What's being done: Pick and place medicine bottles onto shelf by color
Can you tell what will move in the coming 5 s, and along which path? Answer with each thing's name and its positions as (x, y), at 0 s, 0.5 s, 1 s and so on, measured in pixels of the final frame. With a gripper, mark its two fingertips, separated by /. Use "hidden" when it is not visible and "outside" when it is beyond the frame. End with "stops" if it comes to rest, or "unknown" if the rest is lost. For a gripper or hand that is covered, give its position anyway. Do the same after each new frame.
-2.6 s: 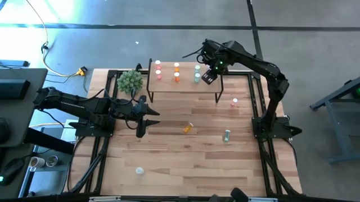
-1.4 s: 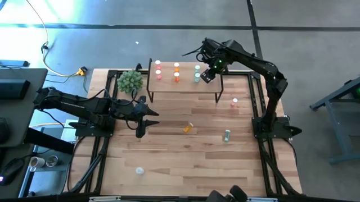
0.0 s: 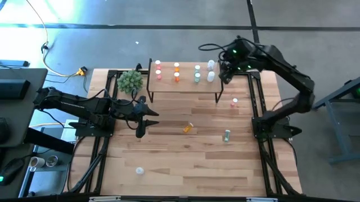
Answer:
teal medicine bottle: (227, 136) (227, 136) (227, 136) (227, 136) (227, 136) (227, 136) hidden hidden hidden hidden (194, 136)
robot's right gripper: (222, 72)/(226, 67) (233, 83)/(239, 80) (234, 103)/(239, 101) (232, 123)/(238, 122) (226, 132)/(233, 131) (225, 137)/(231, 135) (223, 137)/(230, 136) (224, 139)/(229, 138) (223, 138)/(226, 137) (208, 142)/(210, 140) (190, 143)/(191, 141)

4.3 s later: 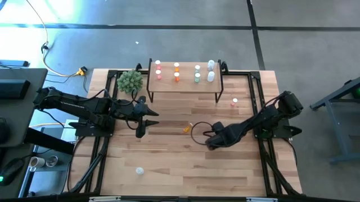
teal medicine bottle: hidden (198, 136) (187, 136) (178, 136) (177, 131) (177, 132) (178, 131) (178, 130) (178, 129) (179, 128) (179, 126)
robot's left gripper: (159, 116)/(159, 122) (159, 115)/(159, 123) (161, 113)/(161, 123) (164, 115)/(163, 126) (173, 121)/(170, 132) (179, 125)/(176, 136) (180, 125)/(177, 136) (182, 127)/(180, 135) (182, 128)/(180, 133) (182, 128)/(180, 133) (182, 124)/(181, 129)
robot's right gripper: (216, 139)/(218, 138) (197, 143)/(199, 141) (183, 143)/(183, 140) (177, 140)/(177, 136) (176, 136)/(176, 132) (176, 136)/(176, 131) (176, 135)/(176, 131) (176, 135)/(176, 130) (176, 134)/(177, 130) (175, 133)/(176, 127) (176, 130)/(178, 123)

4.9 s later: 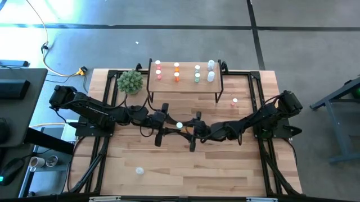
robot's left gripper: (182, 126)/(181, 130) (181, 120)/(181, 125) (181, 119)/(181, 124) (181, 118)/(181, 123) (180, 119)/(181, 123) (181, 119)/(182, 124) (181, 121)/(181, 125) stops
robot's right gripper: (176, 131)/(178, 124) (180, 126)/(183, 119) (181, 125)/(183, 119) (182, 127)/(184, 121) (182, 130)/(184, 123) (181, 131)/(182, 124) (180, 131)/(182, 124) (186, 125)/(188, 118) (191, 117)/(193, 110) (189, 114)/(191, 107) (187, 123)/(187, 115)

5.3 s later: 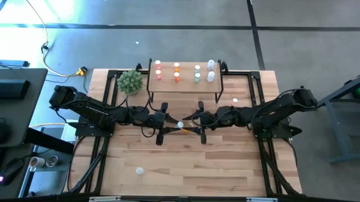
teal medicine bottle: (179, 125) (179, 125) (179, 125) (179, 124) (179, 124) (179, 124) (179, 124) (179, 124) (183, 118) (192, 101) (203, 81)
robot's left gripper: (181, 124)/(181, 129) (181, 124)/(181, 129) (181, 124)/(181, 128) (181, 123)/(181, 128) (181, 123)/(181, 127) (181, 122)/(181, 127) (181, 122)/(181, 127) (181, 122)/(181, 127) (181, 118)/(181, 126) (180, 116)/(180, 124) (175, 113)/(175, 122)
robot's right gripper: (183, 127)/(182, 119) (182, 127)/(182, 119) (179, 128)/(179, 120) (179, 127)/(179, 120) (179, 127)/(179, 120) (179, 126)/(179, 121) (179, 125)/(179, 122) (179, 125)/(179, 121) (180, 120)/(181, 116) (189, 102)/(190, 98) (201, 82)/(203, 79)

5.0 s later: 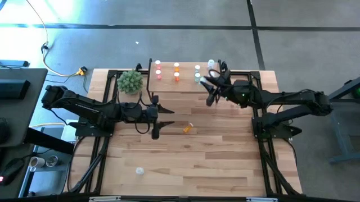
teal medicine bottle: (203, 81) (205, 86) (202, 86) (198, 85) stops

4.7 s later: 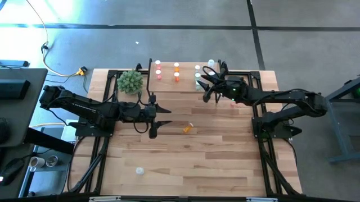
robot's left gripper: (172, 113)/(172, 121) (168, 122)/(168, 130) (169, 126)/(169, 134) (178, 121)/(180, 129) (184, 121)/(186, 128) (187, 122)/(189, 129) (186, 122)/(189, 128) (185, 124)/(188, 130) (185, 125)/(187, 131) (186, 128)/(187, 131) (183, 128)/(183, 131)
robot's right gripper: (197, 81)/(200, 76) (205, 89)/(208, 84) (206, 112)/(207, 106) (204, 118)/(206, 112) (205, 118)/(206, 113) (205, 118)/(206, 113) (205, 118)/(206, 113) (205, 118)/(206, 113) (205, 118)/(206, 113) (205, 118)/(206, 113) (202, 117)/(203, 111)

